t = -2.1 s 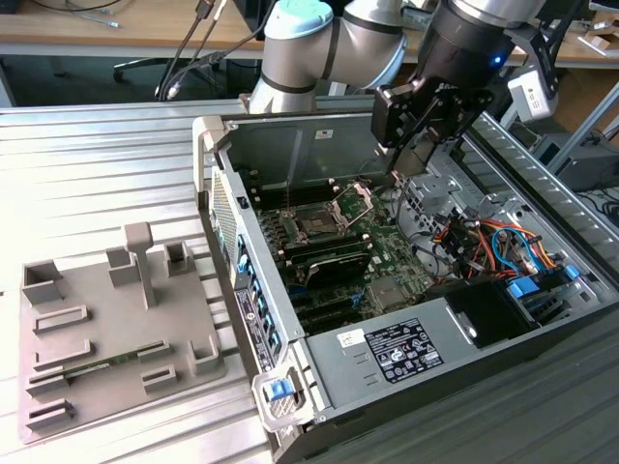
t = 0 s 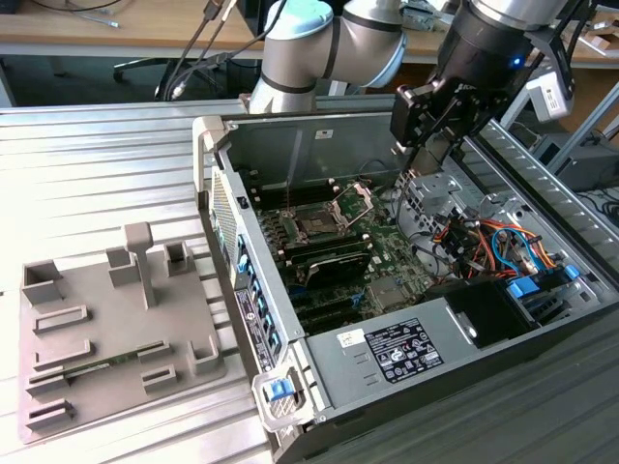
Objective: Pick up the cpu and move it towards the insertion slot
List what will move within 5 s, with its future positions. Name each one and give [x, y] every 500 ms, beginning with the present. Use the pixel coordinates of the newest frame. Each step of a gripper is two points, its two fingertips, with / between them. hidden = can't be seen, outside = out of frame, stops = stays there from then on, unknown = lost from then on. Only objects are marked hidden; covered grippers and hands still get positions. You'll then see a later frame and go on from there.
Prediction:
black robot gripper: [399, 155]/[414, 173] [402, 155]/[417, 173] [405, 154]/[420, 173] [408, 154]/[423, 173] [411, 154]/[426, 172] [414, 153]/[429, 172] [417, 153]/[433, 172] [421, 153]/[437, 171] [424, 152]/[440, 171] stops

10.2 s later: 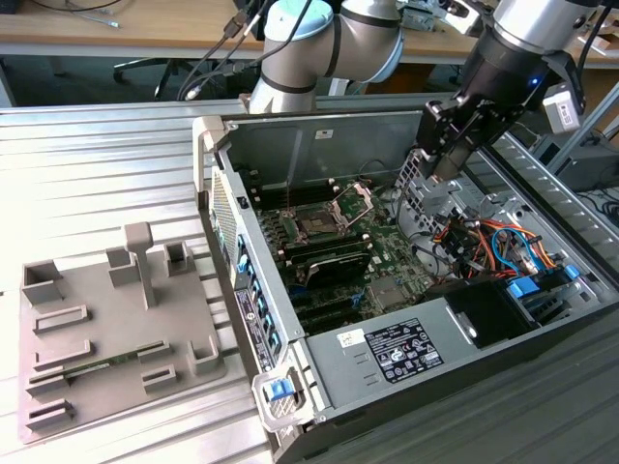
black robot gripper: [420, 161]/[435, 180] [419, 163]/[434, 181] [417, 165]/[433, 182] [417, 166]/[432, 183] [416, 167]/[431, 184] [415, 168]/[430, 185] [414, 169]/[429, 187] [413, 170]/[428, 188] stops

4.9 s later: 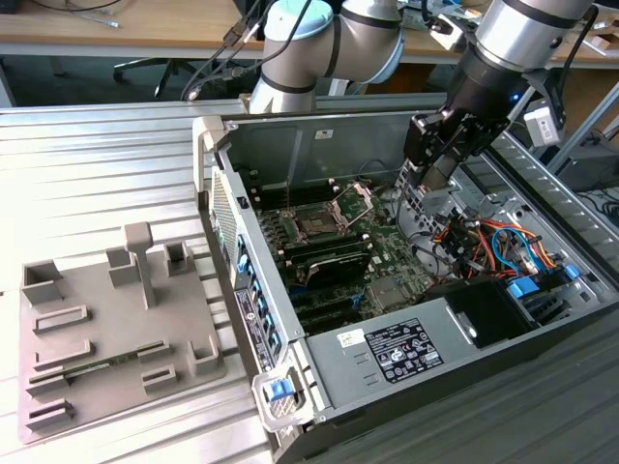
black robot gripper: [409, 173]/[425, 190] [409, 173]/[425, 190] [407, 174]/[422, 191] [404, 174]/[419, 192] [400, 175]/[415, 193] [393, 177]/[406, 195] [392, 177]/[405, 195] [388, 178]/[402, 196] [385, 178]/[399, 197] stops

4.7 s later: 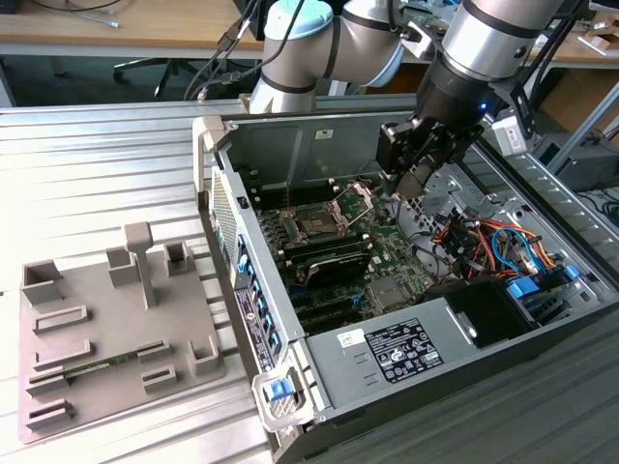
black robot gripper: [383, 179]/[397, 197] [382, 179]/[396, 198] [381, 179]/[395, 198] [380, 180]/[393, 198] [379, 181]/[392, 199] [379, 181]/[391, 199] [378, 181]/[390, 200] [377, 182]/[389, 200] [376, 182]/[389, 201] stops

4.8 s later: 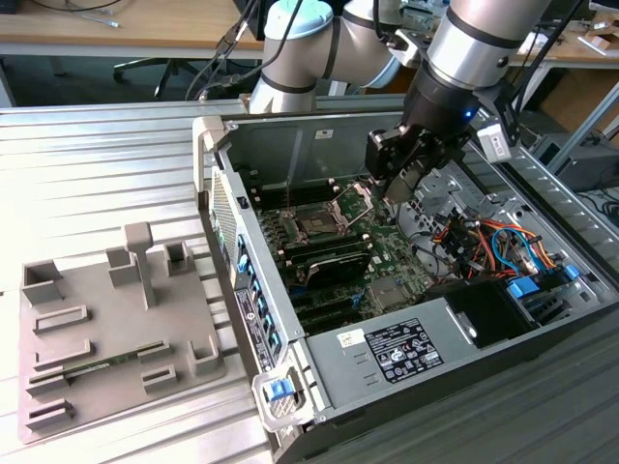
black robot gripper: [373, 184]/[386, 202] [370, 184]/[383, 202] [367, 184]/[379, 202] [364, 184]/[377, 202] [362, 184]/[375, 202] [360, 183]/[373, 201] [358, 178]/[371, 196] [356, 173]/[368, 191] [354, 171]/[366, 189] stops

